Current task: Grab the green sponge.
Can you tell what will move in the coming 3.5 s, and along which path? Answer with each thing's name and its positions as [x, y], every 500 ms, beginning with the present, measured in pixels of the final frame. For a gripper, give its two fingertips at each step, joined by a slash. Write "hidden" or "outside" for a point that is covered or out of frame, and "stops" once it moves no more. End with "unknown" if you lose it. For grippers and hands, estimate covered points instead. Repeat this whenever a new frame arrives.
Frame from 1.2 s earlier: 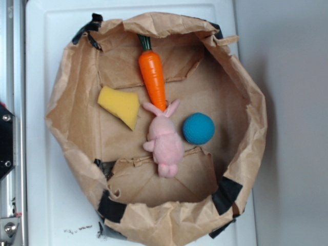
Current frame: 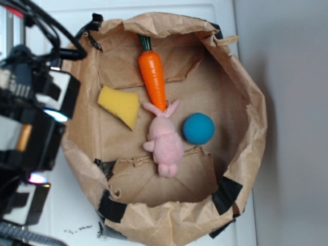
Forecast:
yellow sponge: [120, 106] hidden hidden hidden [120, 106] [118, 109] [114, 113] [104, 120]
robot's right gripper: [68, 120]/[43, 202] [71, 120]/[46, 202] [130, 107]/[120, 169] [132, 99]/[124, 152] [124, 90]/[116, 139] [131, 95]/[120, 138] [124, 105]/[118, 134] [110, 113]/[104, 142]

